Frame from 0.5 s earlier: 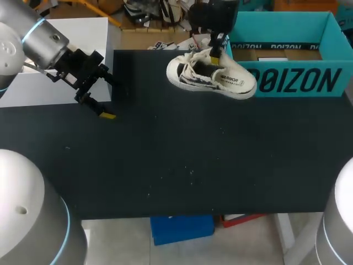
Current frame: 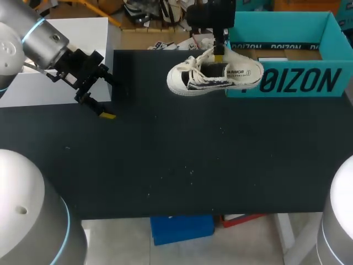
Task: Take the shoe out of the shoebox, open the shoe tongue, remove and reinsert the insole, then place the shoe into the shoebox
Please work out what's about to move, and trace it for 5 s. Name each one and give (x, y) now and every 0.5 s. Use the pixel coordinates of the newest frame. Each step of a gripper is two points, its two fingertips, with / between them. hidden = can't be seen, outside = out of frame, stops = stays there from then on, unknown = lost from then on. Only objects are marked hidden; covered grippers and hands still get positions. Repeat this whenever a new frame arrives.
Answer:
white and black canvas sneaker: (214, 73) (233, 57) (251, 41) (267, 30) (274, 35) (280, 41) (283, 49) (280, 59) (277, 66) (276, 69) (276, 70)
robot's right gripper: (218, 62)/(218, 61) (239, 36)/(239, 35) (257, 20)/(257, 20) (272, 17)/(272, 16) (282, 22)/(282, 22) (288, 29)/(288, 28) (288, 38)/(288, 38) (284, 50)/(284, 50) (281, 58)/(281, 58) (280, 61)/(279, 58) (285, 45)/(284, 41)

